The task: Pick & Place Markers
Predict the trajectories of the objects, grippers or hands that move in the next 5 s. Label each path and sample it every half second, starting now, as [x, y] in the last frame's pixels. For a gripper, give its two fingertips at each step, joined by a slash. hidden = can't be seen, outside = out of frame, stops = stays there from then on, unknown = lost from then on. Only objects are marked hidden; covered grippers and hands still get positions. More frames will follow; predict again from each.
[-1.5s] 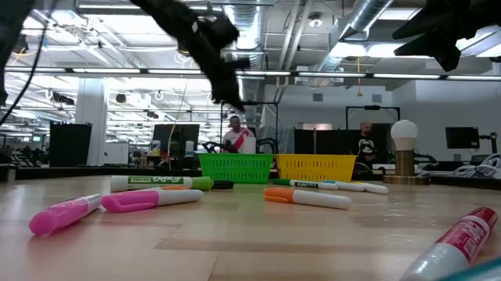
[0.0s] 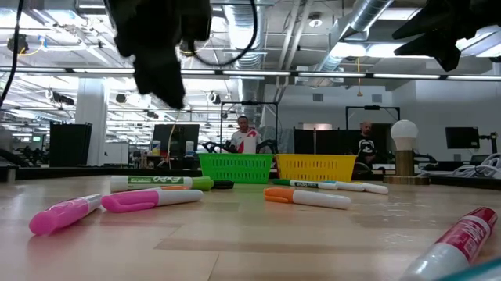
thick light green Expo marker: [161, 183] [162, 183] [162, 183] [165, 184] [171, 185] [163, 140] hidden hidden hidden hidden [234, 68]
robot's left gripper: [181, 111]/[180, 98] [165, 140]/[164, 125] [161, 165]/[160, 158] [157, 196]/[156, 199] [157, 200]/[158, 201] [154, 160]/[154, 158] outside outside outside [216, 11]/[218, 8] [228, 67]/[231, 68]

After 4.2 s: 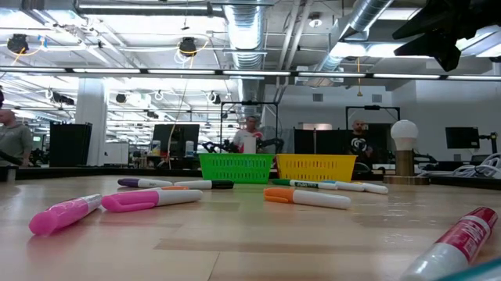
thick light green Expo marker: hidden hidden [239, 72] [243, 100] [244, 126] [244, 149] hidden hidden hidden hidden hidden
robot's left gripper: outside [222, 40]/[225, 38] [237, 76]/[239, 78] [240, 104]/[242, 106] [241, 130]/[241, 131] [239, 156]/[239, 158] [239, 157]/[239, 158] [238, 157]/[239, 158] [239, 136]/[241, 139] [245, 33]/[248, 28] outside

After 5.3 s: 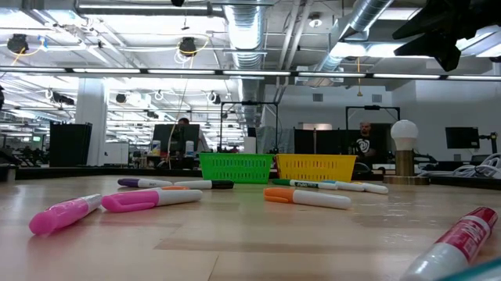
magenta Expo marker: [456, 247] [456, 247] [456, 247] [456, 247] [456, 247] [455, 247] [455, 247] [454, 247] [454, 247] [431, 245] [320, 230]
robot's left gripper: outside [211, 5]/outside [199, 54]/[196, 34] [194, 64]/[192, 45] stops
robot's right gripper: [393, 40]/[393, 54] [392, 38]/[392, 52] [392, 24]/[390, 41] outside/[401, 20] outside/[469, 42] outside/[479, 95] outside/[483, 151] outside/[486, 193] outside outside/[478, 232] outside/[489, 233]

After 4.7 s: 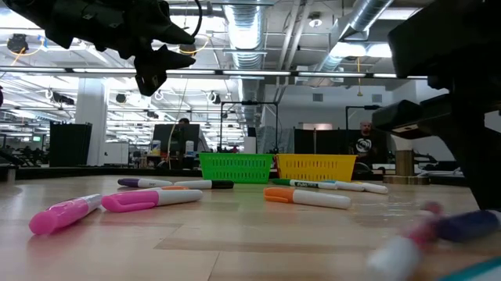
magenta Expo marker: [408, 243] [262, 221] [183, 209] [166, 208] [149, 206] [162, 207] [165, 207] [160, 207] [157, 207] [155, 206] [161, 207]
navy-capped marker: [487, 222] [470, 218] [404, 162] [361, 98] [319, 34] [306, 58] [303, 120] [315, 151] hidden hidden hidden
robot's left gripper: [196, 61]/[193, 41] [196, 61]/[193, 42] [196, 60]/[193, 41] [197, 58]/[194, 39] [197, 57]/[194, 37] [197, 56]/[194, 37] [199, 54]/[196, 34] stops
robot's right gripper: outside/[480, 232] [492, 234]/[480, 231] [437, 170]/[430, 169] [365, 77]/[361, 79] [329, 43]/[328, 46] [315, 57]/[315, 59] [305, 127]/[306, 127] [322, 162]/[322, 162] [324, 177]/[325, 177] [322, 173]/[322, 173] [297, 154]/[298, 154]

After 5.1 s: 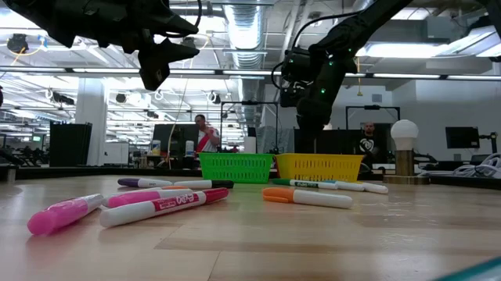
robot's right gripper: [296, 153]/[297, 154] [296, 125]/[293, 128] [299, 129]/[298, 132] [304, 172]/[305, 172] [304, 184]/[307, 184] [306, 185]/[308, 185] [310, 187]/[310, 186] [297, 179]/[300, 178] [297, 186]/[300, 185] [299, 191]/[301, 189] [300, 192]/[301, 191]

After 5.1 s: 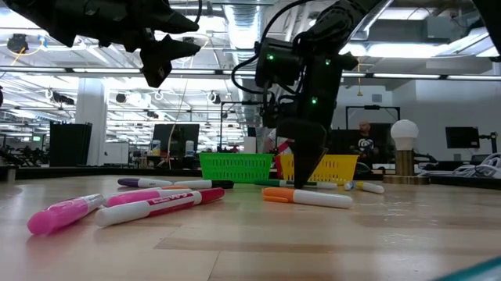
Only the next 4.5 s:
thin dark green Expo marker: [297, 183] [293, 107] [308, 46] [314, 12] [298, 78] [307, 131] hidden hidden hidden hidden
robot's right gripper: [300, 189]/[300, 189] [291, 119]/[292, 120] [309, 6]/[308, 10] outside/[309, 4] [294, 82]/[294, 84] [309, 139]/[310, 139] [319, 158]/[319, 158] [318, 159]/[319, 159] [308, 133]/[309, 135] [332, 30]/[329, 36]

